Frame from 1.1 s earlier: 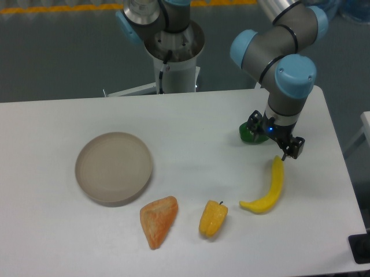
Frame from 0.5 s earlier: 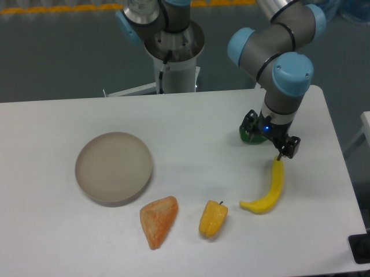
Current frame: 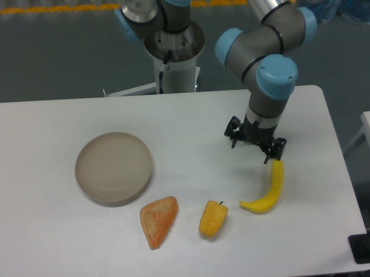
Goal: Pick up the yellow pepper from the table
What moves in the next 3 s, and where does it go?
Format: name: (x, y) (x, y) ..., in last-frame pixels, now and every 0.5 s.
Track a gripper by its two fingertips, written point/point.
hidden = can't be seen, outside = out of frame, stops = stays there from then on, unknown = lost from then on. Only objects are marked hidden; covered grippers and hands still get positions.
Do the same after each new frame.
yellow pepper: (213, 219) (213, 219) (213, 219) (213, 219) (213, 219) (220, 207) (241, 174)
gripper: (265, 160)/(235, 145) (251, 188)/(220, 178) (240, 203)/(209, 192) (229, 211)/(200, 198) (227, 217)/(198, 204) (225, 211)/(215, 207) (247, 170)/(237, 165)

